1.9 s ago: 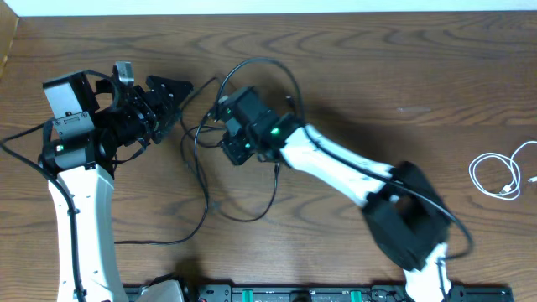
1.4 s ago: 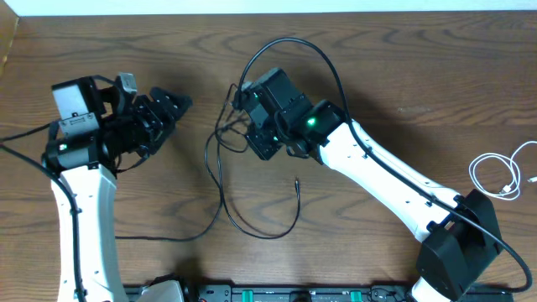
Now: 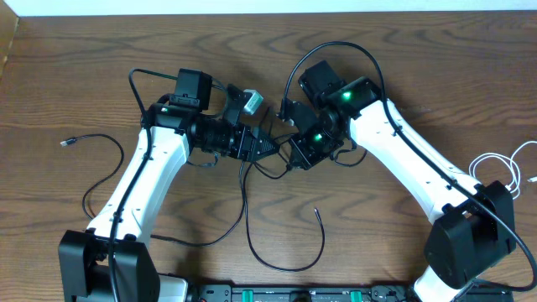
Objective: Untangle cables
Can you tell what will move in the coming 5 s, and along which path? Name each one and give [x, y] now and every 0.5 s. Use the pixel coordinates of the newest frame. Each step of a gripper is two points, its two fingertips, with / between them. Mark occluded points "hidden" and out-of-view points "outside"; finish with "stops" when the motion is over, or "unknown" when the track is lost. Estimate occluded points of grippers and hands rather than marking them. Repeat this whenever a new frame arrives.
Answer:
long black cable: [210, 182] [211, 184] [211, 181] [210, 174] [210, 176] [211, 178] [211, 178] [211, 179] [211, 178] [206, 167] [201, 157]
short black cable: [273, 200] [275, 206] [280, 205] [267, 197] [267, 197] [265, 191] stops
robot's left gripper: [263, 143]/[278, 149] [275, 142]/[276, 143] [269, 130]/[270, 131] [235, 120]/[237, 120] [221, 120]/[246, 116] [186, 150]/[212, 139] [202, 166]/[221, 159] [210, 181]/[228, 173] [222, 189]/[230, 186] [206, 139]/[208, 139] [193, 126]/[194, 125]
robot's right gripper: [294, 162]/[294, 162] [285, 165]/[285, 165] [290, 157]/[290, 157] [285, 152]/[313, 140] [282, 141]/[310, 128] [289, 110]/[321, 105] [291, 117]/[320, 113] [282, 132]/[308, 125] [283, 131]/[312, 124] [286, 130]/[314, 123] [280, 121]/[313, 117]

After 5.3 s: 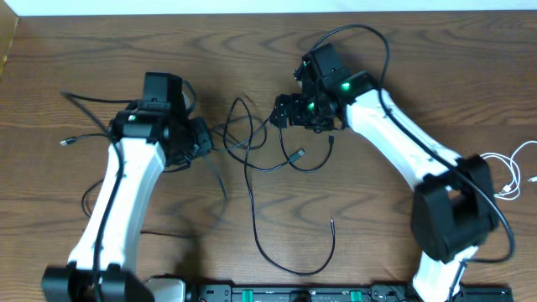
long black cable: [204, 163] [206, 165] [206, 165] [204, 159] [227, 163] [250, 166] [273, 169] stops
short black cable: [266, 189] [268, 190] [268, 190] [270, 190] [283, 185] [295, 180] [308, 175] [308, 175] [308, 175] [308, 176] [311, 178]
robot's left gripper: [200, 148]/[207, 145] [202, 163]/[228, 154] [203, 159]/[229, 151] [226, 144]/[249, 137] [243, 140]/[265, 132] [238, 141]/[262, 132] [239, 143]/[264, 135] [276, 132]/[295, 132] [315, 153]/[322, 155] [317, 157]/[330, 161] [322, 157]/[324, 158]
robot's right gripper: [271, 119]/[302, 123] [270, 117]/[280, 121] [270, 122]/[270, 122] [287, 92]/[287, 92] [303, 38]/[303, 38] [402, 50]/[402, 50] [420, 88]/[420, 88] [422, 92]/[422, 92] stops

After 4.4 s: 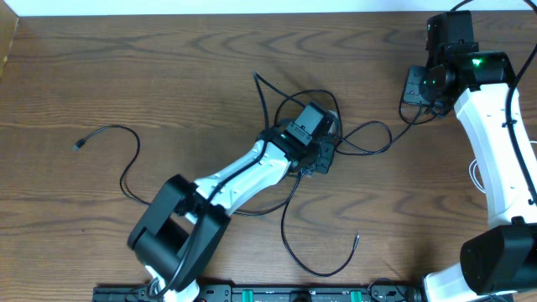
long black cable: [273, 169] [273, 169] [273, 169] [272, 168] [271, 167] [271, 162] [273, 153] [296, 146] [334, 141] [362, 140] [367, 138]
short black cable: [308, 175] [311, 178] [310, 176] [299, 173] [276, 178] [267, 180] stops
robot's left gripper: [319, 154]/[331, 158] [319, 157]/[327, 159] [314, 149]/[316, 150] [285, 141]/[286, 142] [253, 147]/[254, 147] [250, 151]/[252, 151] [249, 152]/[251, 153] [249, 153]/[251, 153] [249, 153]/[251, 153] [250, 150]/[253, 150] [251, 148]/[254, 149]
robot's right gripper: [422, 93]/[422, 93] [422, 93]/[422, 93] [421, 91]/[421, 91] [434, 94]/[437, 95] [389, 85]/[413, 93] [309, 134]/[328, 137] [292, 156]/[292, 156] [325, 76]/[325, 76] [427, 69]/[427, 69] [425, 83]/[442, 91] [323, 140]/[330, 143]

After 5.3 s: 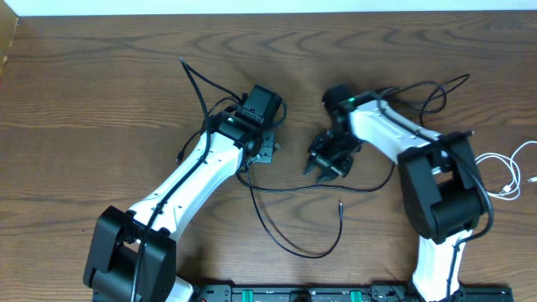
short black cable: [267, 180] [267, 180] [267, 180] [268, 182] [270, 185] [270, 185] [279, 191] [292, 200] stops
robot's right gripper: [305, 174]/[314, 181] [303, 182]/[307, 185] [303, 187]/[303, 187] [307, 174]/[317, 180] [307, 187]/[318, 195] [309, 185]/[321, 196] [318, 187]/[322, 191] [345, 189]/[345, 189] [337, 192]/[351, 203] [369, 208]/[378, 215] [380, 202]/[385, 206]

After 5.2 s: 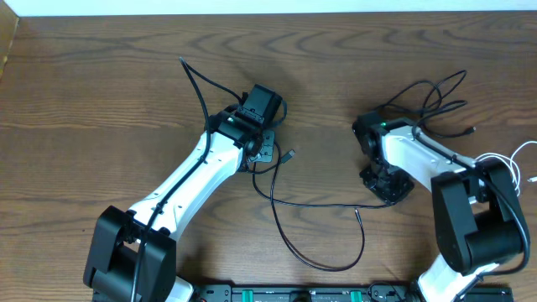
long black cable: [376, 143] [374, 140] [372, 138] [370, 135] [369, 129] [381, 107] [411, 83] [433, 93] [455, 103] [450, 112] [445, 112]
short black cable: [292, 200] [292, 200] [291, 200] [291, 200] [291, 200] [295, 199] [304, 195] stops
robot's right gripper: [385, 196]/[390, 201] [396, 162]/[397, 163] [371, 183]/[402, 200] [377, 166]/[380, 169] [377, 174]/[377, 174] [396, 38]/[396, 38] outside outside outside [506, 92]/outside [478, 80]/[520, 96]

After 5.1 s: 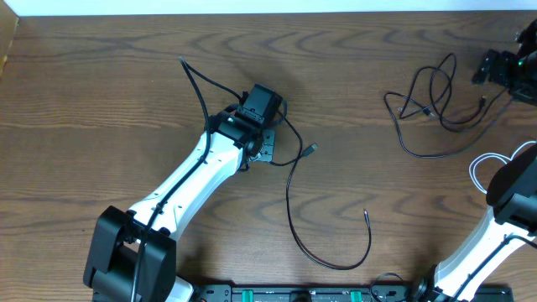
long black cable: [445, 112] [433, 107] [432, 96] [482, 78] [491, 96] [482, 101] [478, 104] [475, 115] [474, 119] stops
robot's right gripper: [474, 77]/[514, 94] [444, 74]/[468, 85] [472, 44]/[473, 44] outside outside [481, 117]/[504, 151] [460, 108]/[453, 148] [486, 56]/[466, 91] [465, 42]/[465, 42] [479, 69]/[479, 69] [486, 115]/[487, 115]

